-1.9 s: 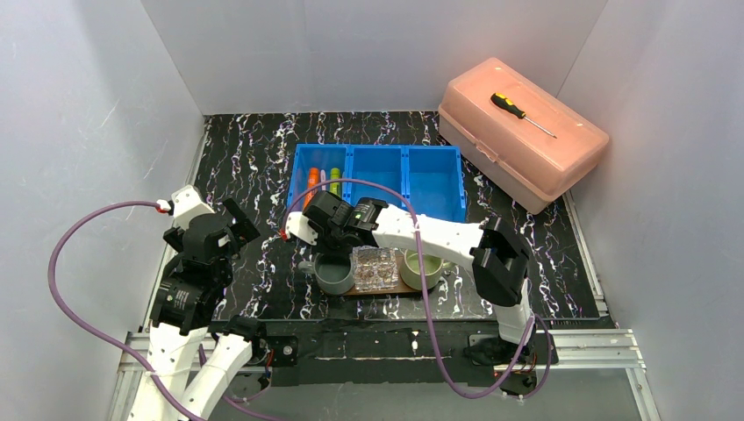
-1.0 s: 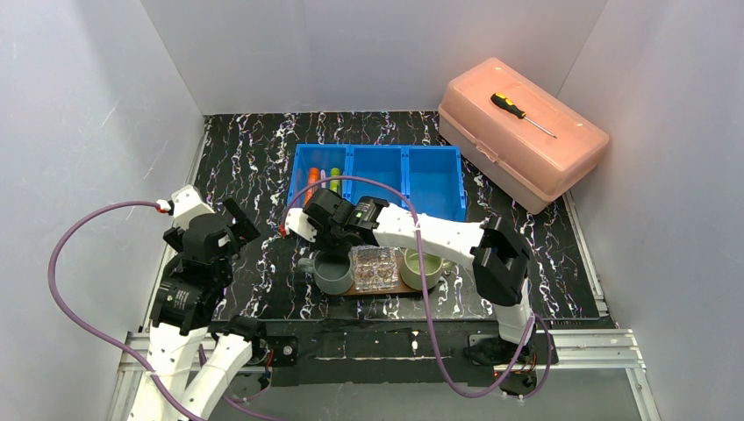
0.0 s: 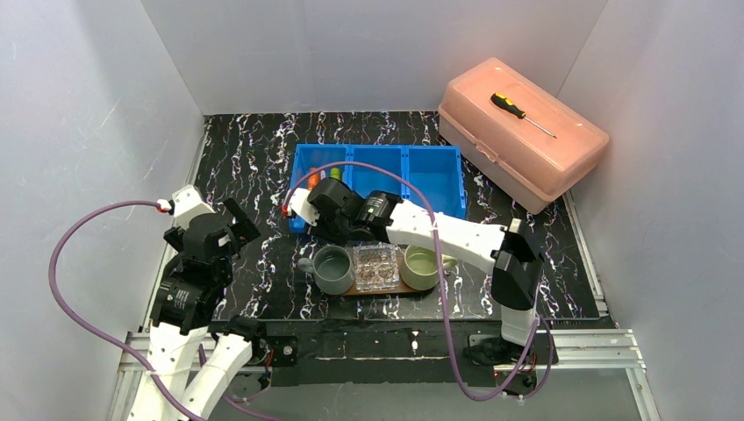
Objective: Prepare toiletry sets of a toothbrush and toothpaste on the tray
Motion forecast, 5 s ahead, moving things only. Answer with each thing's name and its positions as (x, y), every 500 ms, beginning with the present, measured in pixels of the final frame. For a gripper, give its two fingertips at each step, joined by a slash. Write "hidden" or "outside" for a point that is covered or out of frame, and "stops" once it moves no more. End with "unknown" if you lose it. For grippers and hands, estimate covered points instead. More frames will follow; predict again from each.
robot's left gripper: (210, 235)/(246, 217) (216, 234)/(253, 217) (255, 222)/(290, 215) (285, 195)/(320, 192) (305, 179)/(333, 178) (318, 189)/(338, 188) (321, 189)/(338, 188) (329, 189)/(342, 186) (332, 195)/(342, 193) (335, 194)/(340, 193) (329, 187)/(334, 187)
robot's right gripper: (330, 234)/(335, 221) (330, 205)/(341, 189) (360, 198)/(376, 183) (384, 204)/(403, 191) (397, 208)/(416, 195) (405, 213)/(424, 200) (406, 214)/(425, 201) (403, 216)/(422, 202) stops

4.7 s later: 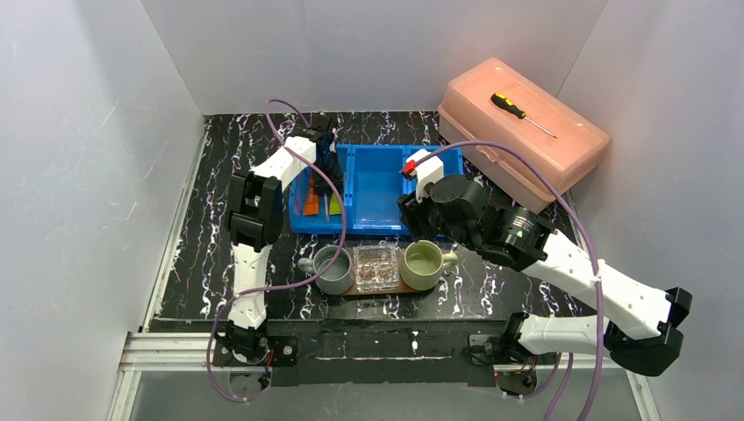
lime-green toothpaste tube: (334, 192) (328, 176) (325, 166) (325, 175) (324, 196) (324, 206) (326, 212) (327, 217) (337, 221) (347, 230) (352, 248)
robot's left gripper: (335, 194)/(340, 193) (327, 179)/(332, 178) (321, 165)/(325, 164) (319, 174)/(323, 172) (325, 201)/(327, 198) (326, 211)/(327, 208) (327, 215)/(329, 212) (324, 222)/(333, 208) (323, 221)/(337, 204) (321, 220)/(336, 210) (323, 221)/(335, 222)
robot's right gripper: (400, 218)/(419, 204) (398, 220)/(418, 206) (384, 222)/(405, 208) (362, 217)/(386, 208) (338, 211)/(360, 205) (328, 219)/(347, 215) (329, 220)/(336, 219) (331, 223)/(332, 223) (343, 224)/(344, 224) (359, 238)/(360, 237) (366, 259)/(367, 259)

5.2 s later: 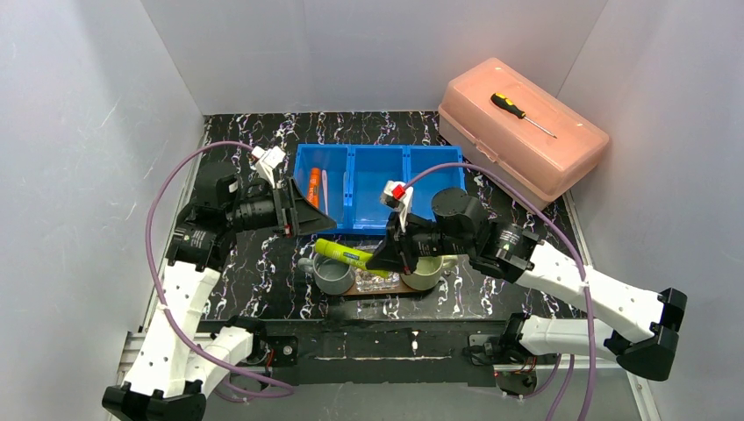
lime-green toothpaste tube: (353, 257) (352, 254) (350, 253) (349, 255) (348, 255) (344, 257) (343, 260) (344, 255) (344, 244) (341, 231) (339, 225)
robot's left gripper: (324, 222)/(335, 224) (325, 233)/(330, 244) (326, 236)/(330, 249) (322, 233)/(330, 245) (320, 236)/(328, 249) (324, 249)/(325, 264) (324, 256)/(323, 262) (323, 252)/(324, 257) (322, 240)/(322, 245) (318, 230)/(318, 233) (316, 229)/(316, 232)
robot's right gripper: (367, 262)/(367, 261) (360, 259)/(360, 258) (361, 256)/(361, 256) (361, 258)/(362, 257) (362, 258)/(362, 257) (359, 261)/(359, 260) (360, 264)/(360, 263) (360, 264)/(361, 255) (370, 257)/(372, 236) (367, 230)/(369, 215) (361, 222)/(361, 215)

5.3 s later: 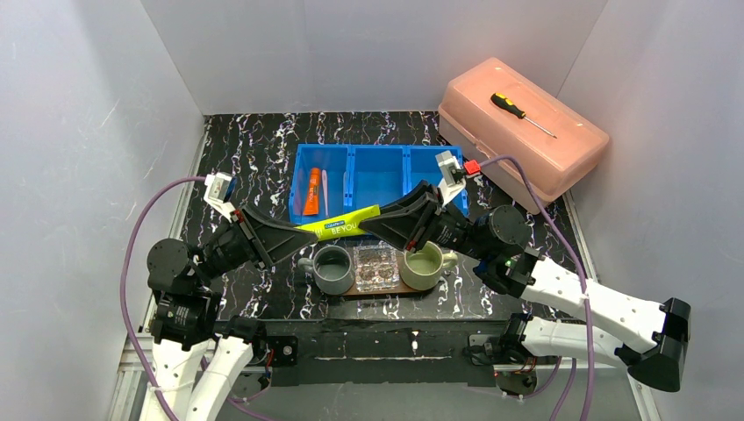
lime-green toothpaste tube: (338, 226) (338, 228) (349, 229) (361, 230) (377, 238) (378, 242) hidden hidden (370, 244) (367, 252) (366, 255)
robot's left gripper: (316, 230)/(316, 232) (316, 233)/(316, 236) (319, 233)/(321, 237) (303, 232)/(318, 237) (290, 242)/(314, 244) (288, 251)/(314, 251) stops
robot's right gripper: (360, 221)/(361, 216) (359, 220)/(359, 220) (365, 225)/(365, 225) (381, 221)/(381, 220) (388, 232)/(388, 232) (380, 236)/(381, 236) (375, 239)/(375, 239) (371, 242)/(371, 242) (369, 242)/(369, 241) (368, 239)/(368, 239) (367, 246)/(367, 245)

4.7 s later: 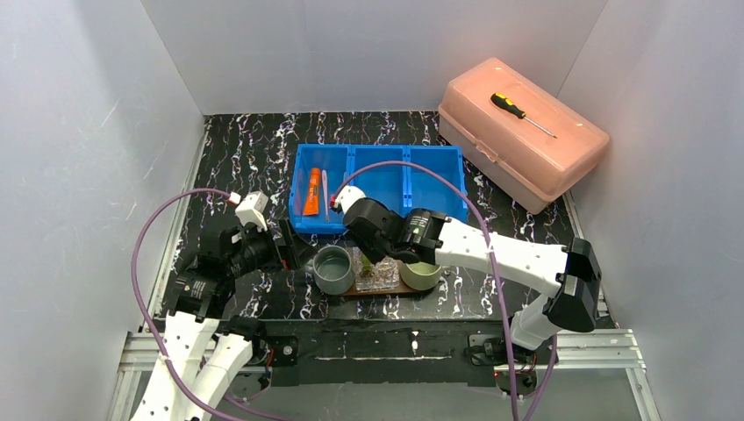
robot's left gripper: (290, 249)/(317, 250) (290, 249)/(317, 250) (290, 250)/(317, 250) (291, 250)/(318, 250) (292, 250)/(318, 250) (292, 250)/(319, 249) (282, 249)/(311, 247) (266, 251)/(297, 246) stops
robot's right gripper: (367, 246)/(367, 245) (367, 248)/(367, 248) (365, 249)/(368, 247) (362, 252)/(369, 245) (355, 239)/(369, 227) (344, 221)/(364, 206) (318, 205)/(342, 192) (308, 194)/(332, 186) (307, 197)/(329, 192) stops

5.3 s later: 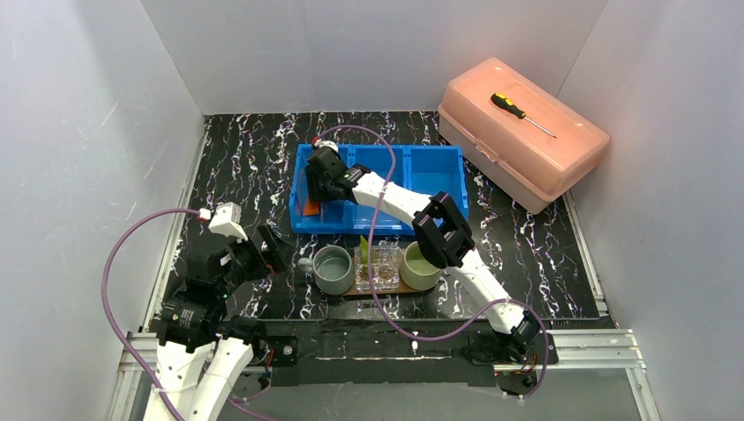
orange toothpaste tube: (312, 192) (312, 192) (311, 192) (311, 191) (310, 191) (313, 190) (316, 168) (332, 178) (358, 210) (374, 252) (377, 280)
robot's left gripper: (264, 252)/(295, 246) (264, 252)/(295, 246) (264, 252)/(295, 246) (264, 252)/(295, 246) (264, 252)/(295, 246) (264, 252)/(295, 246) (266, 252)/(297, 246) (279, 250)/(308, 248) (307, 250)/(327, 251) (321, 256)/(332, 256) (326, 267)/(332, 266)
robot's right gripper: (309, 196)/(325, 194) (308, 192)/(324, 189) (306, 189)/(320, 188) (306, 193)/(320, 191) (310, 191)/(313, 191) (313, 189)/(315, 189) (315, 164)/(317, 164) (335, 176)/(336, 175) (364, 219)/(365, 218) (379, 271)/(379, 269) (369, 290)/(369, 289)

